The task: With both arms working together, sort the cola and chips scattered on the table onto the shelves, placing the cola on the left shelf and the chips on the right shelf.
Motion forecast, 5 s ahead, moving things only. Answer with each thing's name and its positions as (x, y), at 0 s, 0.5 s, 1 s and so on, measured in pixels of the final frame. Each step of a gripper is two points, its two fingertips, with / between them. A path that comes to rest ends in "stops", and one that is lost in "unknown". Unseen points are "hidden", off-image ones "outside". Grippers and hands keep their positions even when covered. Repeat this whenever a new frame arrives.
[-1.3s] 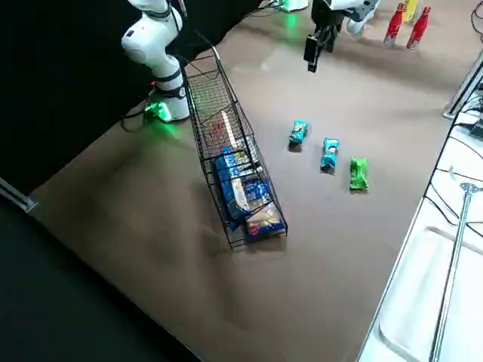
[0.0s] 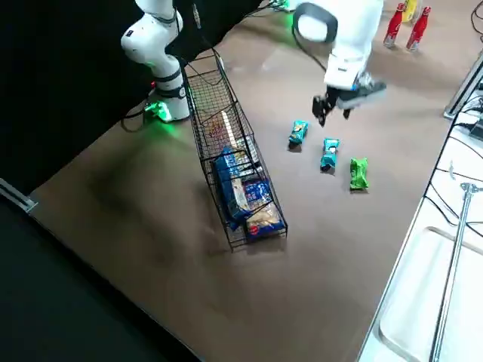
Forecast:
green chip bag: (359, 174) (359, 174) (359, 174) (359, 174) (360, 175) (361, 175) (358, 171) (322, 144) (286, 117) (253, 116) (233, 125)
robot's left gripper: outside outside (421, 11)/(428, 2) (424, 16)/(429, 9) (425, 16)/(429, 10) (428, 14)/(430, 10) (428, 14)/(429, 11) (429, 6)/(430, 4) outside outside outside
robot's right gripper: (322, 124)/(344, 117) (342, 161)/(365, 158) (355, 170)/(377, 168) (359, 173)/(377, 172) (358, 174)/(376, 172) (359, 173)/(370, 172) (362, 170)/(362, 170) (346, 134)/(347, 134) (297, 112)/(298, 112) (257, 108)/(258, 108) (226, 120)/(227, 121)

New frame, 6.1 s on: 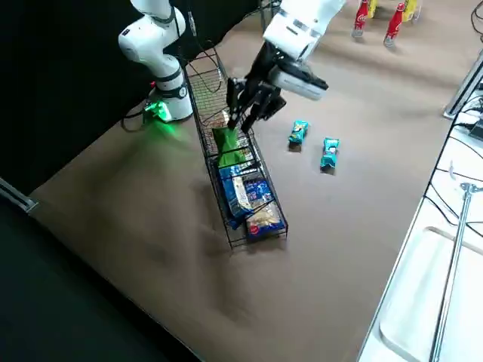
teal chip bag: (330, 154) (330, 154) (330, 154) (330, 154) (330, 154) (330, 154) (329, 154) (328, 153) (323, 146) (311, 123) (287, 95)
robot's left gripper: outside outside outside outside outside (401, 6)/outside (399, 12)/(403, 7) (398, 12)/(401, 8) (397, 11)/(399, 8) outside outside
robot's right gripper: (232, 124)/(245, 127) (248, 105)/(259, 108) (276, 106)/(288, 106) (313, 131)/(326, 133) (325, 147)/(340, 150) (331, 151)/(346, 153) (324, 153)/(339, 156) (332, 154)/(334, 155) (326, 145)/(327, 145) (319, 129)/(320, 129) (287, 95)/(288, 95)

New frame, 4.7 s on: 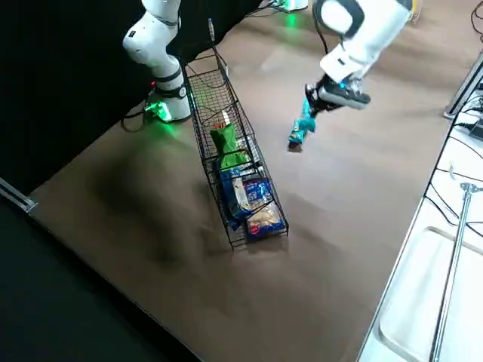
teal chip bag: (307, 115) (277, 85) (248, 55) (237, 69) (229, 90) (221, 111) stops
robot's left gripper: outside outside outside outside outside outside outside outside (348, 3)/outside (355, 3)/outside (355, 6)/(364, 1)
robot's right gripper: (313, 117)/(313, 117) (278, 86)/(279, 86) (256, 51)/(256, 51) (225, 70)/(225, 71) (229, 96)/(229, 96) (228, 94)/(234, 98) (245, 73)/(252, 74) (285, 86)/(297, 86) (293, 113)/(306, 114) (294, 122)/(308, 126) (296, 127)/(308, 130)

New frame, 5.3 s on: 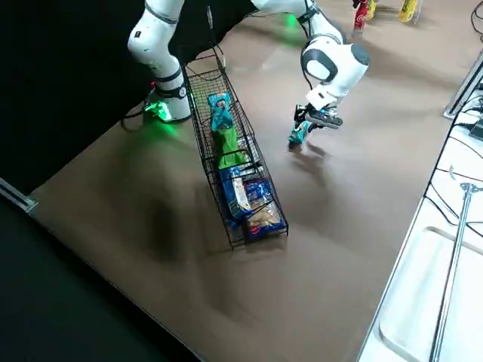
green chip bag: (229, 147) (229, 147) (229, 147) (229, 147) (229, 147) (229, 147) (229, 147) (233, 145) (239, 142) (246, 139) (242, 144)
teal chip bag: (220, 112) (220, 112) (220, 112) (220, 112) (220, 112) (220, 112) (220, 112) (225, 110) (233, 107) (240, 105) (233, 110)
teal chip bag: (298, 133) (297, 133) (296, 124) (295, 113) (282, 98) (251, 77) (221, 56) (211, 54) (216, 64) (220, 74) (216, 80)
black wire shelf: (234, 153) (234, 153) (234, 153) (234, 153) (234, 153) (234, 153) (234, 153) (236, 152) (239, 149) stops
robot's left gripper: (355, 6)/(364, 1) (357, 4)/(362, 1) outside outside outside (363, 2)/outside (362, 2)/outside (363, 0)/outside outside outside outside
robot's right gripper: (297, 127)/(309, 131) (296, 131)/(307, 134) (303, 133)/(304, 134) (306, 122)/(308, 123) (281, 87)/(283, 88) (253, 52)/(254, 53) (219, 37)/(221, 38) (212, 66)/(214, 67) (204, 71)/(220, 78) (212, 63)/(239, 72) (217, 53)/(247, 58)

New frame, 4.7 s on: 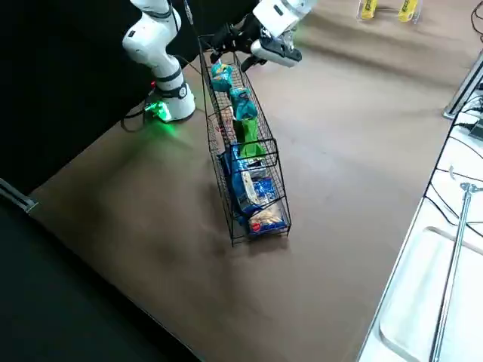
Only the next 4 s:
green chip bag: (248, 138) (238, 147) (232, 151) (227, 154) stops
teal chip bag: (243, 104) (229, 113) (223, 115) stops
teal chip bag: (222, 77) (214, 82) (211, 84) stops
black wire shelf: (244, 146) (237, 150) stops
robot's right gripper: (214, 61)/(242, 69) (215, 48)/(247, 54) (247, 55)/(277, 51) (274, 68)/(302, 58) (292, 71)/(313, 54) (300, 64)/(318, 44) (290, 48)/(305, 31) (284, 49)/(300, 31) (294, 48)/(309, 30)

